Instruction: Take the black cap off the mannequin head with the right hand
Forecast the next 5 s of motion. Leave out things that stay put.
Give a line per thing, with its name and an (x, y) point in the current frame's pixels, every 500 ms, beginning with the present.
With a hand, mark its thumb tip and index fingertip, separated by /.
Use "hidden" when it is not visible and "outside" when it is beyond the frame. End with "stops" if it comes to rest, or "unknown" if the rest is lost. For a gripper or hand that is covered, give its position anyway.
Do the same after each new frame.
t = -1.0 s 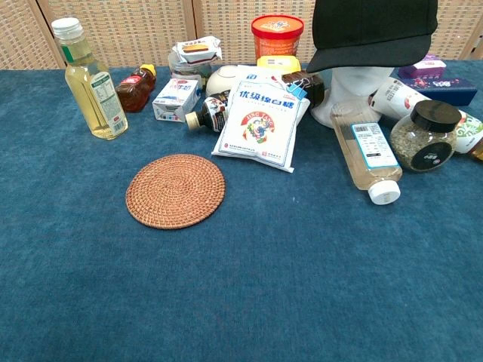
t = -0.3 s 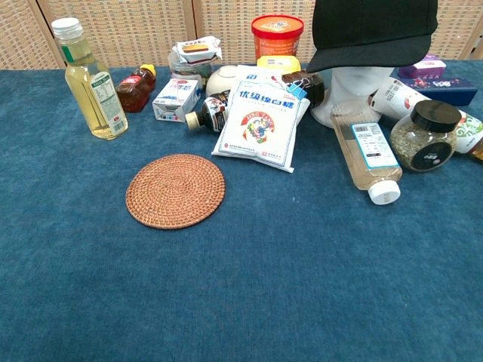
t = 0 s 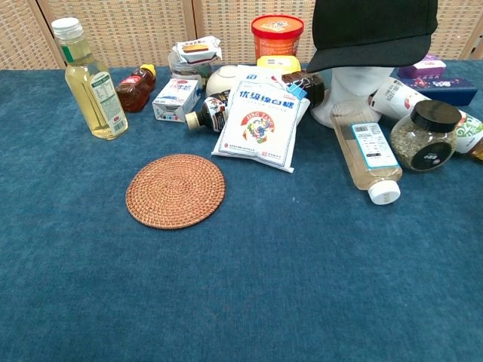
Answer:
black baseball cap: (374, 25) (374, 25) (374, 25) (374, 25) (374, 24) (371, 16) (365, 2) (377, 0) hidden hidden hidden
right robot hand: outside (456, 103)/(443, 18) (414, 102)/(397, 22) (393, 96)/(377, 23) (381, 66)/(367, 26) (377, 49)/(366, 30) (380, 7)/(369, 5) outside outside outside outside

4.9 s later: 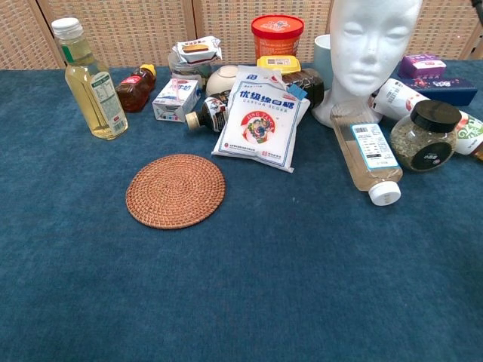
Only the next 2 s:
black baseball cap: hidden (271, 5) (276, 33) (271, 59) (266, 93)
right robot hand: outside outside (266, 74)/(243, 48) (268, 89)/(235, 59) (310, 111)/(250, 48)

